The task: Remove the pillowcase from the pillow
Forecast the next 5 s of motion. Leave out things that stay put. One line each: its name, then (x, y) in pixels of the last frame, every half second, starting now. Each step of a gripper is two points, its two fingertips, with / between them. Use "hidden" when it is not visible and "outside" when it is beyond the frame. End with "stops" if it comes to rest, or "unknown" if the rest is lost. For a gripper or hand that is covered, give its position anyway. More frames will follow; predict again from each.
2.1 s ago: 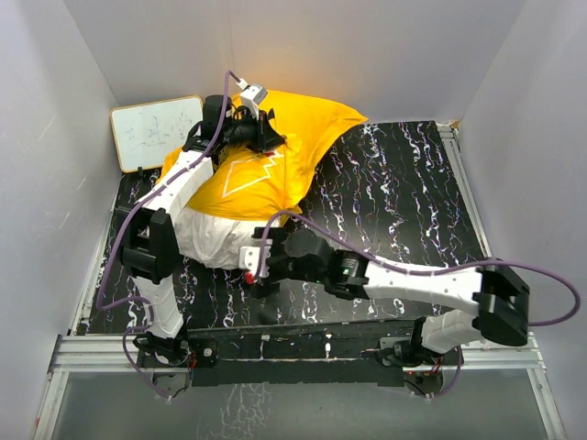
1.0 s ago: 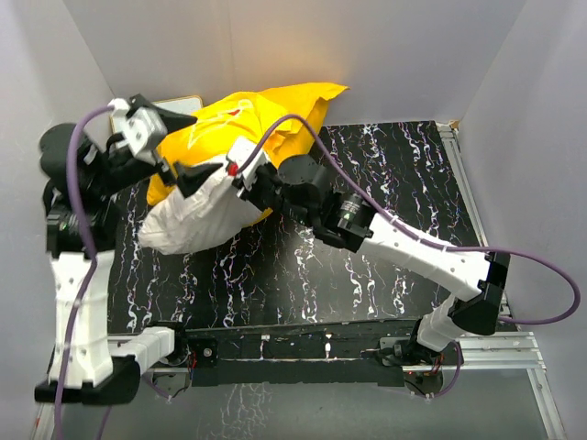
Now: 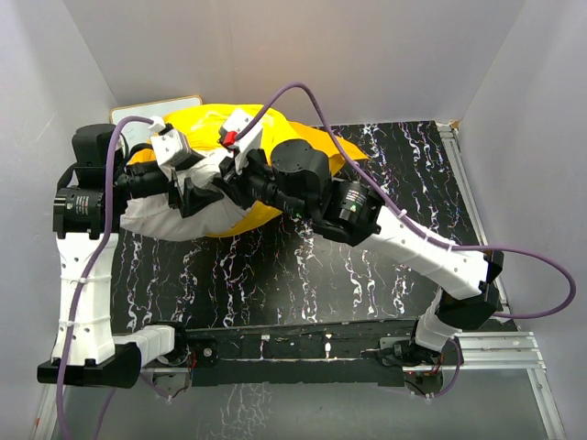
yellow pillowcase: (242, 163) (240, 174) (233, 181) (235, 183) (250, 171) (269, 160) (275, 171) (277, 178) (280, 179) (283, 179) (284, 184)
white pillow: (218, 174) (220, 187) (218, 198) (218, 198) (220, 182) (230, 160) (233, 165) (234, 166) (238, 163) (241, 155) (244, 156)
robot's left gripper: (214, 164)/(225, 194) (220, 200)/(221, 203) (216, 226)/(216, 230) (215, 233)/(215, 237) (214, 209)/(215, 213) (210, 113)/(212, 117) (218, 116)/(220, 120) (216, 119)/(217, 123) (218, 117)/(220, 121) (213, 85)/(215, 89) (225, 98)/(226, 101)
robot's right gripper: (210, 176)/(213, 173) (198, 169)/(224, 145) (228, 151)/(258, 134) (241, 171)/(244, 169) (292, 160)/(293, 160) (326, 179)/(341, 179) (301, 133)/(319, 108) (277, 126)/(278, 124) (312, 146)/(313, 145) (314, 131)/(334, 119) (238, 129)/(255, 77)

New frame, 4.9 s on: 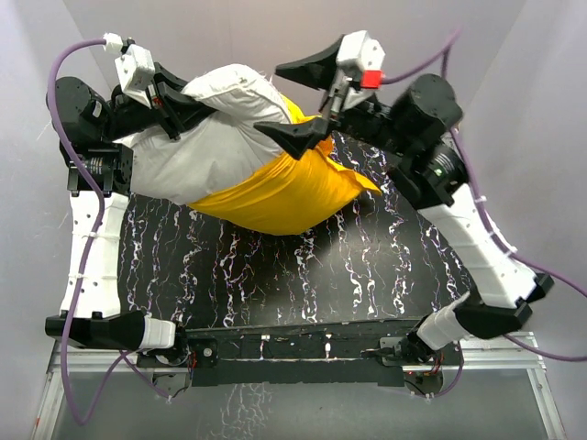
yellow pillowcase: (284, 183) (283, 187) (289, 185) (292, 191) (293, 190) (297, 190) (307, 190) (316, 192) stops
white pillow: (244, 156) (246, 157) (280, 140) (284, 147) (287, 143) (293, 142) (309, 137) (318, 139) (321, 136) (322, 137) (324, 144)
robot's left gripper: (224, 96)/(225, 99) (231, 89)/(232, 92) (215, 70)/(236, 110) (212, 100)/(235, 121) (185, 98)/(218, 116) (218, 98)/(234, 106) (256, 92)/(257, 93) (262, 98)/(263, 99) (251, 73)/(252, 74) (266, 78)/(267, 80) (274, 95)/(275, 96)
robot's right gripper: (254, 121)/(275, 68) (214, 138)/(231, 97) (310, 107)/(313, 104) (326, 120)/(328, 117) (335, 115)/(338, 112) (335, 118)/(339, 114) (350, 77)/(387, 58) (311, 80)/(352, 49) (440, 35)/(500, 47) (306, 53)/(350, 3) (266, 126)/(283, 83)

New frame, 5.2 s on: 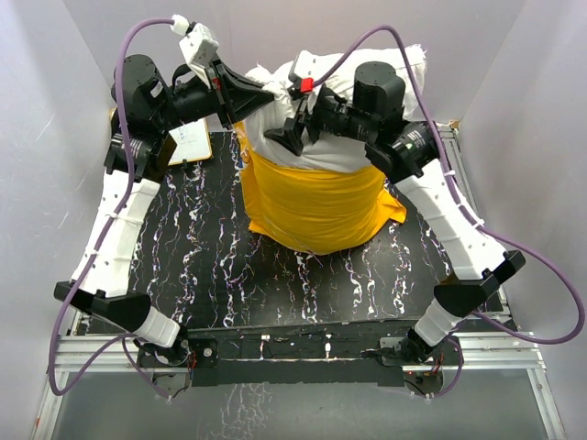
white pillow: (325, 147) (332, 152) (336, 157) (336, 160) (335, 160) (337, 154) (336, 150) (330, 150) (332, 148) (335, 147) (332, 152)
robot's left gripper: (275, 93)/(276, 94) (241, 85)/(267, 111) (237, 115)/(252, 117) (261, 123)/(265, 125) (261, 144)/(262, 144) (251, 152)/(253, 153) (245, 144)/(257, 175) (275, 145)/(278, 182) (279, 179)/(279, 193) (308, 202)/(302, 228) (356, 223)/(346, 244)
robot's right gripper: (263, 135)/(276, 101) (302, 108)/(305, 105) (311, 125)/(314, 121) (304, 134)/(306, 130) (305, 130)/(307, 126) (309, 121)/(312, 117) (302, 92)/(305, 89) (275, 107)/(278, 104) (289, 96)/(293, 94) (300, 91)/(304, 90) (284, 97)/(288, 95)

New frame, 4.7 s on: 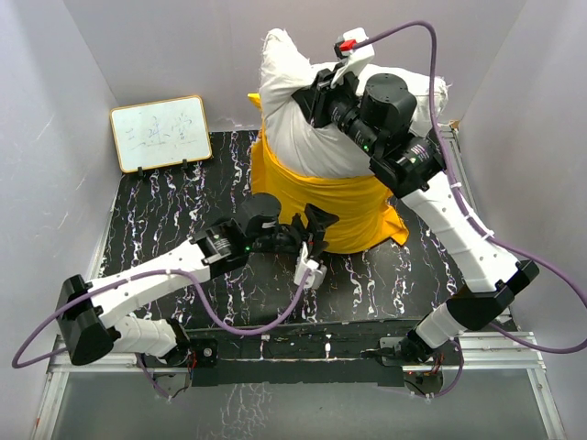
yellow pillowcase: (326, 196) (321, 202) (318, 200) (324, 200) (330, 200) (336, 200) (342, 186) (325, 196) (311, 198) (288, 217) (281, 225)
white pillow: (336, 147) (328, 156) (328, 152) (337, 152) (346, 152) (356, 152) (377, 154) (350, 156) (331, 158) (311, 174) (298, 185)
robot's left gripper: (338, 220)/(330, 243) (366, 211)/(359, 233) (350, 194)/(348, 215) (349, 179)/(348, 200) (342, 195)/(342, 200) (324, 199)/(324, 201) (309, 224)/(306, 251) (329, 196)/(331, 226) (224, 129)/(248, 139) (206, 111)/(220, 106) (237, 124)/(245, 124)
robot's right gripper: (293, 91)/(297, 89) (275, 100)/(279, 98) (281, 94)/(285, 93) (292, 90)/(297, 88) (302, 84)/(307, 83) (348, 68)/(353, 67) (399, 73)/(403, 74) (332, 79)/(337, 80) (305, 86)/(309, 85) (280, 136)/(281, 132) (268, 165)/(269, 160)

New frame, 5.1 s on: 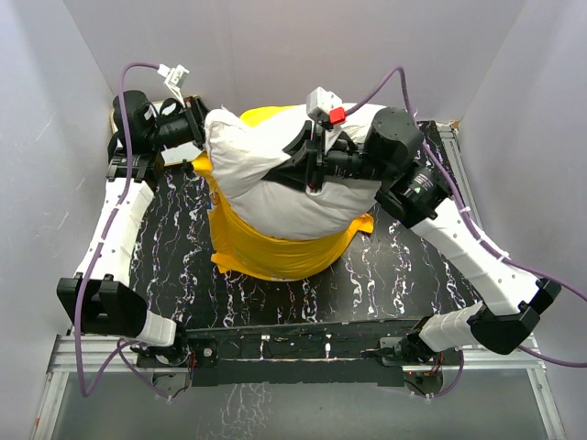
yellow pillowcase: (281, 225) (282, 230) (284, 233) (284, 235) (284, 235) (283, 237) stops
white pillow: (295, 187) (304, 189) (307, 185) (310, 183) (314, 186) (314, 188) (313, 189) (312, 191) stops
robot's left gripper: (241, 130)/(247, 132) (238, 160)/(240, 161) (236, 181)/(239, 182) (208, 138)/(231, 150) (218, 129)/(237, 138) (220, 159)/(239, 164) (206, 128)/(223, 143) (223, 172)/(237, 175) (205, 137)/(223, 150) (232, 157)/(244, 166) (220, 169)/(238, 176)
robot's right gripper: (258, 173)/(258, 168) (270, 179)/(271, 174) (306, 153)/(309, 150) (299, 142)/(302, 138) (295, 162)/(298, 157) (297, 168)/(299, 163) (296, 172)/(298, 168) (292, 180)/(294, 175) (292, 182)/(294, 177) (291, 185)/(292, 180) (290, 188)/(291, 183)

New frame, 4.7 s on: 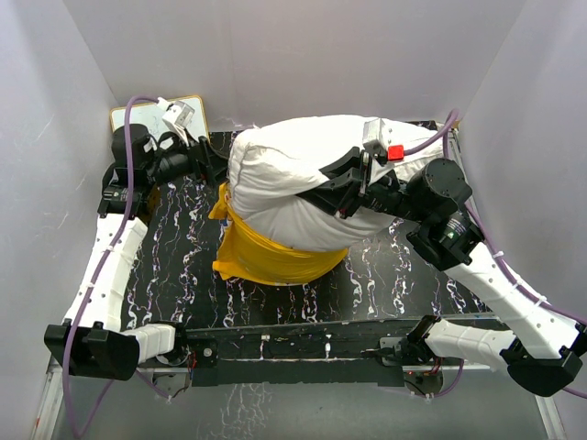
yellow pillowcase: (282, 241) (284, 232) (290, 210) (290, 196) (289, 183) (276, 178) (275, 178) (278, 180) (278, 180) (275, 178) (279, 176)
white pillow: (312, 194) (315, 186) (323, 165) (324, 177) (323, 189) (308, 189) (309, 188) (315, 185) (316, 184) (310, 181) (311, 177)
robot's left gripper: (226, 157)/(242, 165) (220, 181)/(238, 189) (197, 151)/(224, 167) (210, 208)/(231, 225) (240, 222)/(256, 245) (202, 206)/(224, 228) (190, 209)/(209, 225) (203, 221)/(204, 222) (205, 220)/(206, 221) (203, 219)/(204, 220) (198, 213)/(199, 214)
robot's right gripper: (290, 187)/(291, 182) (291, 182)/(292, 178) (333, 104)/(337, 102) (372, 91)/(376, 91) (402, 169)/(405, 170) (399, 181)/(403, 183) (397, 170)/(400, 172) (402, 149)/(436, 163) (397, 219)/(428, 234) (371, 219)/(394, 226) (399, 206)/(401, 207)

